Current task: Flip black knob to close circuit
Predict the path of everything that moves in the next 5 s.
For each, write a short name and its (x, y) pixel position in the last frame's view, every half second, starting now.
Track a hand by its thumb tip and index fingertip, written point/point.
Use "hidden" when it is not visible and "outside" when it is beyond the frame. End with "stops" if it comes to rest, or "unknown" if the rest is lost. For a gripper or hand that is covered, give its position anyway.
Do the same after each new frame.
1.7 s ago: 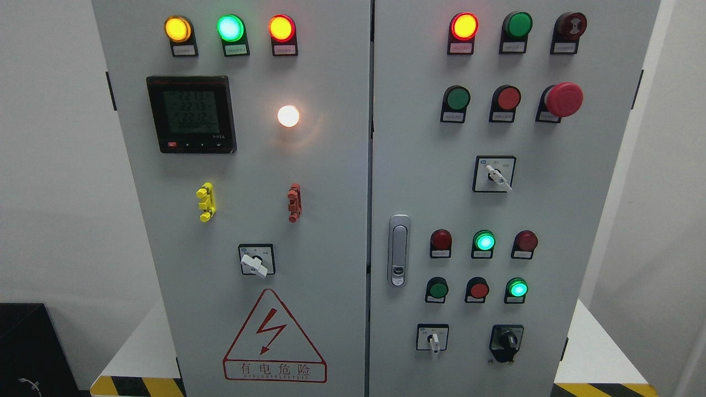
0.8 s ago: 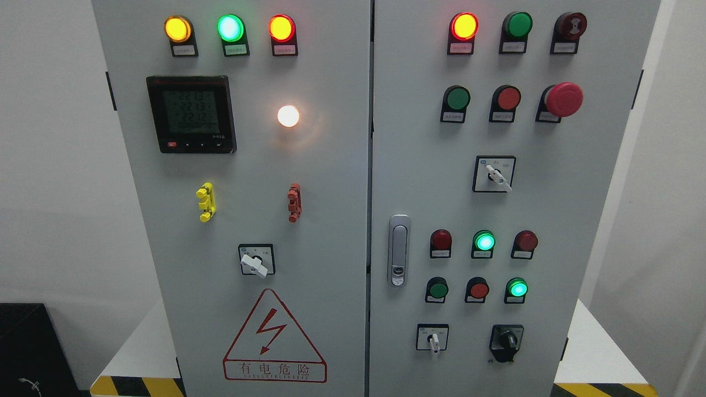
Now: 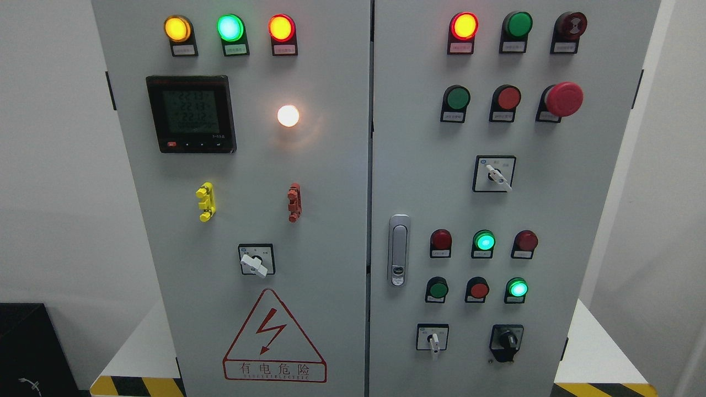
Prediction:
right robot hand: outside outside outside outside outside outside outside outside (495, 394)/(534, 396) (495, 379)/(534, 392) (494, 368)/(534, 385)

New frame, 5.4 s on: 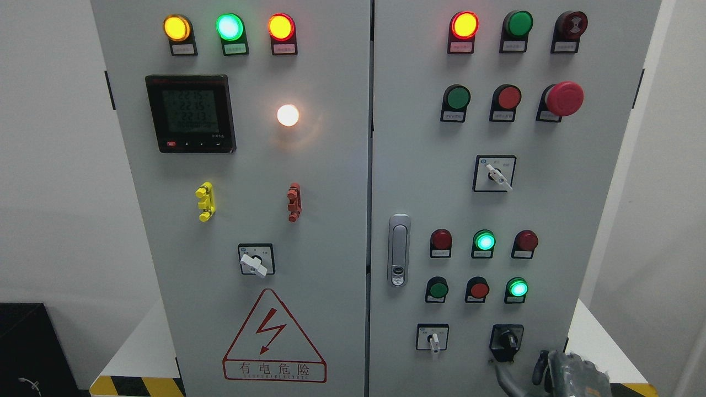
right robot hand: (493, 361)/(536, 380) (498, 357)/(537, 373) (498, 354)/(536, 368) (498, 354)/(537, 368) (499, 354)/(539, 367) (502, 353)/(543, 366) (504, 353)/(545, 366) (507, 354)/(547, 366) (509, 355)/(549, 365) (508, 356)/(548, 366) (505, 358)/(543, 369)

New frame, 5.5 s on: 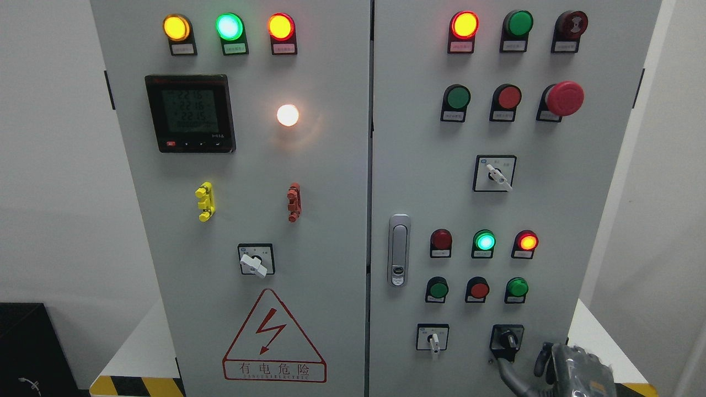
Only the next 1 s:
right robot hand: (501, 360)/(538, 373) (489, 365)/(522, 374) (483, 391)/(505, 377)

